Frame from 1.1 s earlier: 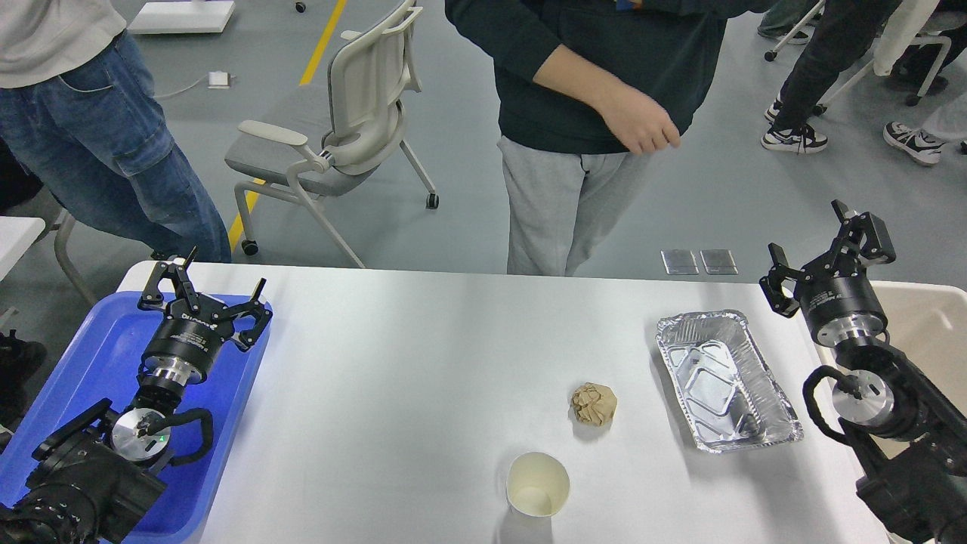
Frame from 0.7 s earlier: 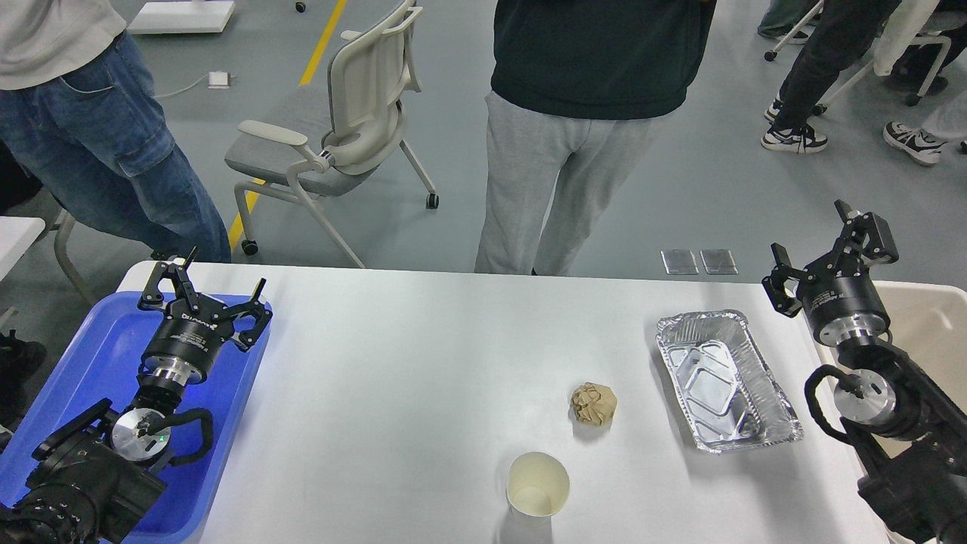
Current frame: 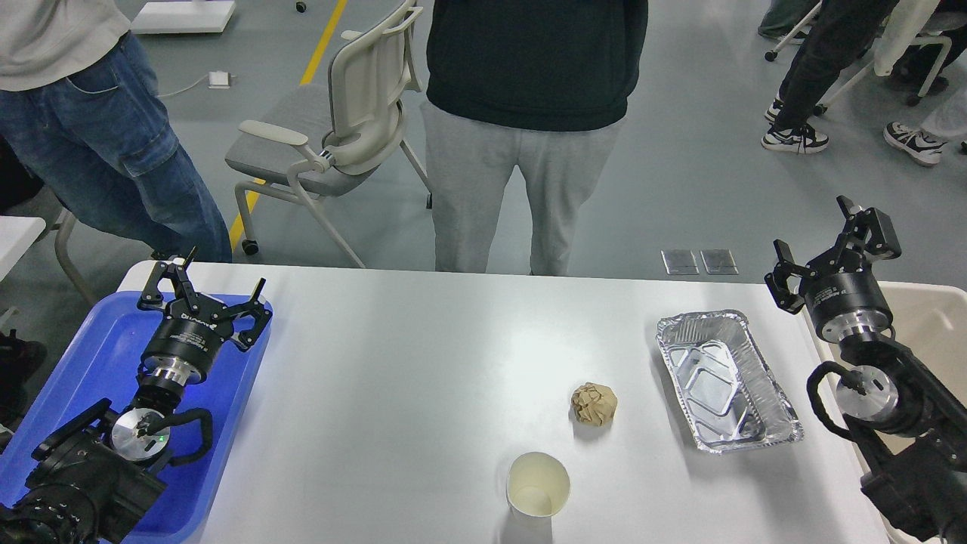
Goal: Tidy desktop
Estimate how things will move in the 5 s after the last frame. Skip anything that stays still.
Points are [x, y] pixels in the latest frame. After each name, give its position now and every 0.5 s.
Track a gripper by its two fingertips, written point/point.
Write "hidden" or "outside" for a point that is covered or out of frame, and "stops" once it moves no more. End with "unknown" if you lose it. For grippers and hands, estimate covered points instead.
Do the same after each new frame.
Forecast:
white paper cup: [536, 493] [536, 493] [536, 493] [536, 493] [536, 493] [536, 493] [532, 490] [569, 413] [610, 333] [659, 270] [787, 262]
robot's right gripper: [849, 195]/[788, 234] [839, 170]/[783, 218] [690, 226]/[709, 269] [573, 365]/[618, 360] [535, 447]/[575, 426] [521, 468]/[549, 453] [534, 469]/[534, 469] [551, 460]/[551, 460] [605, 339]/[605, 339] [665, 230]/[665, 230] [807, 163]/[807, 163]

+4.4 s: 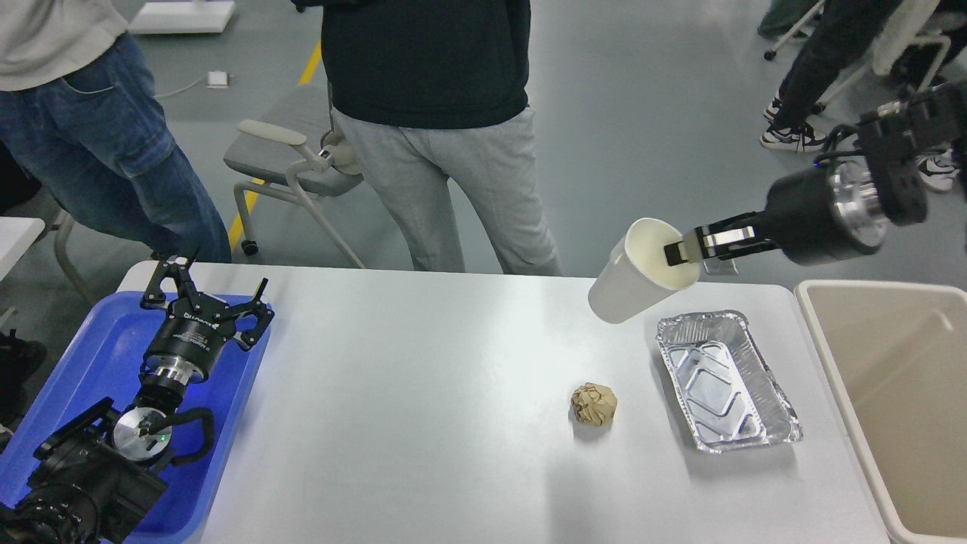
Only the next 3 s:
white paper cup: [644, 270] [771, 263] [899, 255] [944, 353] [962, 394] hidden hidden
robot's right gripper: [657, 243]/[657, 243] [788, 163]/[788, 163] [922, 238]/[922, 238] outside outside outside outside

